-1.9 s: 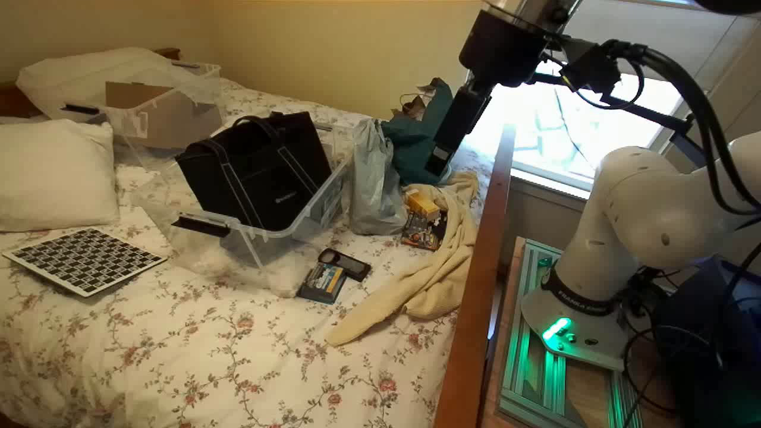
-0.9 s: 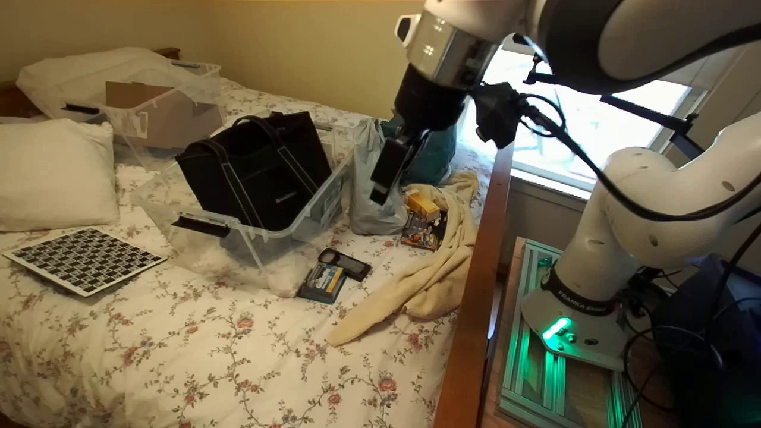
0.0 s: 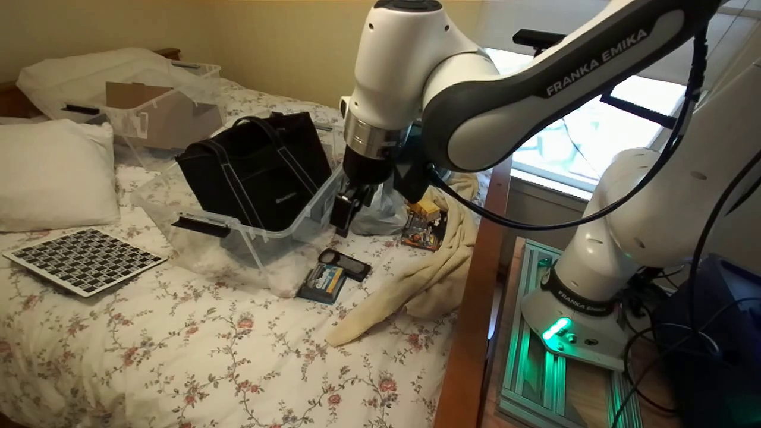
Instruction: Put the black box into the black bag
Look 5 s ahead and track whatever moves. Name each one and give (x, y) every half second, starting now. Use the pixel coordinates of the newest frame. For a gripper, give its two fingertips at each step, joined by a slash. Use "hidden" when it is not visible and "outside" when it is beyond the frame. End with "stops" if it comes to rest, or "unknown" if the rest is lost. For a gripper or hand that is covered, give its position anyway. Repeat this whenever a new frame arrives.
gripper: (363, 204)/(341, 232) (365, 215)/(343, 240) (353, 237)/(329, 258) (347, 249)/(323, 268) (339, 263)/(315, 283) (344, 261)/(320, 280) (347, 265)/(323, 286) (346, 271)/(324, 293) (341, 274)/(319, 295) (331, 283)/(319, 294) (323, 287)/(322, 288)

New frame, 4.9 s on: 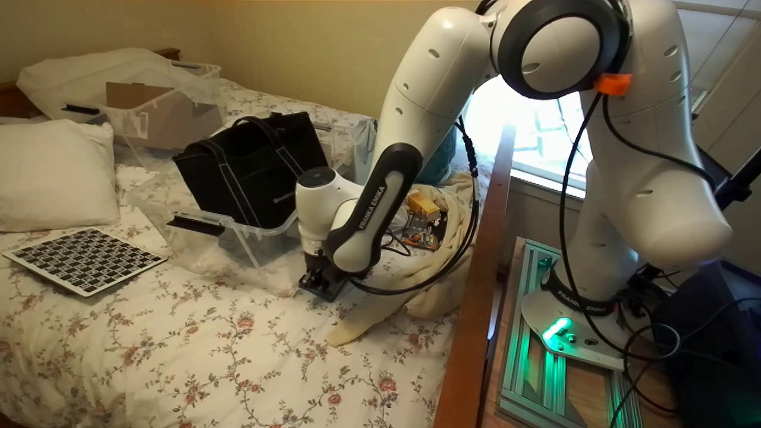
black box with blue and yellow label: (323, 283) (327, 279) (331, 275) (334, 272) (333, 271) (333, 270) (333, 268) (333, 265) (336, 262) (342, 258) hidden
gripper: (324, 287)/(321, 290) (330, 280)/(323, 286) (351, 269)/(329, 282) (362, 266)/(334, 280) (359, 271)/(329, 279) (358, 275)/(327, 279) (351, 278)/(325, 282) (343, 283)/(330, 284) (339, 284)/(337, 284) (354, 279)/(349, 279) (366, 274)/(350, 275)

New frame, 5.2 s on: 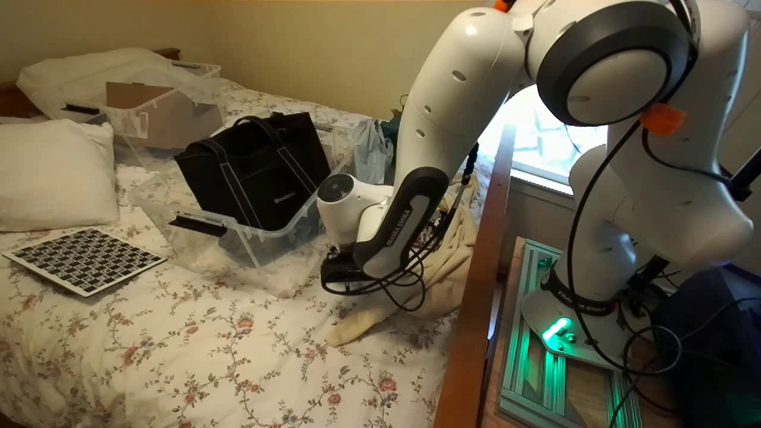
gripper: (368, 272)/(350, 273) (372, 270)/(340, 274) (371, 266)/(341, 273) (368, 261)/(339, 273) (368, 260)/(342, 277) (367, 253)/(341, 271) (359, 247)/(336, 267) (354, 244)/(334, 266) (354, 245)/(336, 268) stops

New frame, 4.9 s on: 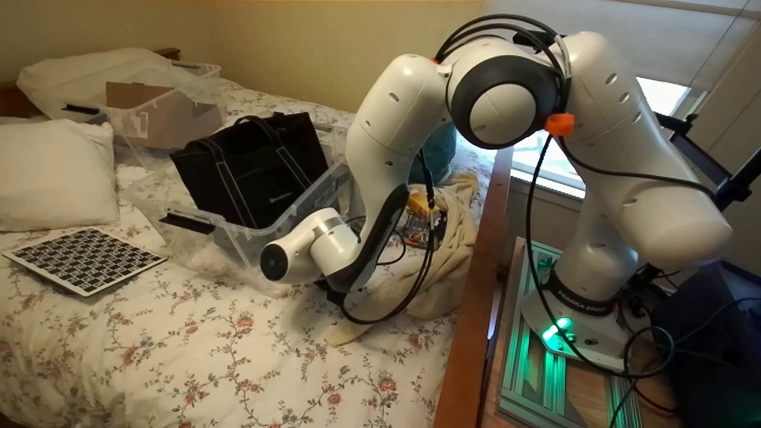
black box with blue and yellow label: hidden hidden hidden (357, 257) (360, 256) (370, 259) hidden hidden hidden (385, 250) (380, 241)
gripper: (351, 249)/(337, 274) (350, 247)/(337, 273) (351, 247)/(338, 272) (350, 252)/(342, 267) (356, 248)/(350, 257) (374, 250)/(367, 258) (393, 248)/(384, 254) (388, 246)/(377, 251) (380, 237)/(368, 240) (381, 240)/(369, 243) (389, 236)/(376, 237)

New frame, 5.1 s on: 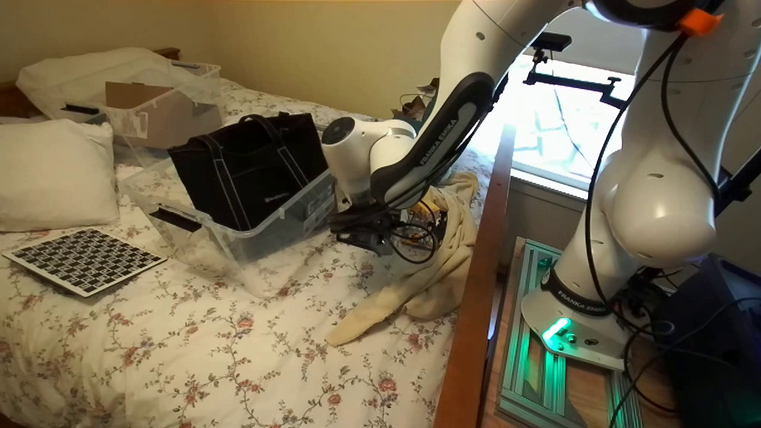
black box with blue and yellow label: (379, 240) (374, 228) (375, 206) (376, 188) (371, 174) (354, 149) (316, 139) (286, 137) (274, 136) (265, 134) (253, 137)
gripper: (388, 235)/(375, 235) (385, 224)/(373, 221) (390, 207)/(377, 201) (385, 182)/(372, 175) (384, 180)/(371, 173) (362, 147)/(349, 138) (325, 135)/(312, 126) (290, 134)/(278, 126) (287, 134)/(274, 126) (273, 132)/(261, 123) (260, 136)/(250, 128)

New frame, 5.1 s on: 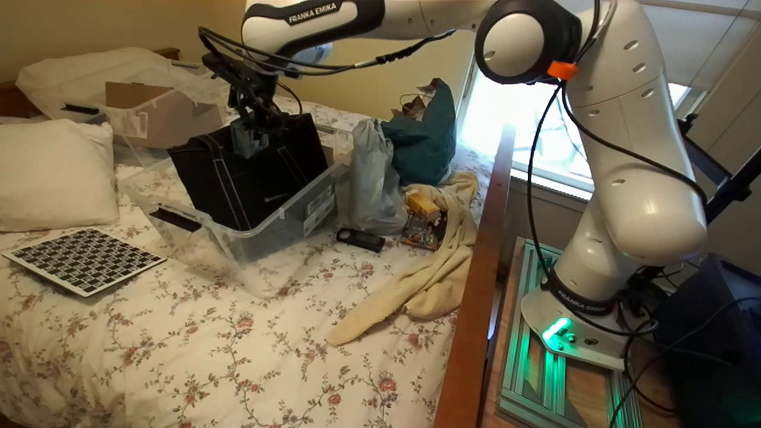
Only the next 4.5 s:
black box with blue and yellow label: (251, 138) (247, 146) (251, 155) (263, 167) hidden hidden hidden hidden hidden hidden
gripper: (258, 138)/(247, 130) (254, 146)/(244, 138) (255, 153)/(246, 146) (274, 170)/(264, 165) (287, 177)/(273, 174) (282, 157)/(256, 149) (275, 138)/(245, 128) (286, 134)/(251, 132) (288, 131)/(254, 134) (295, 133)/(263, 139)

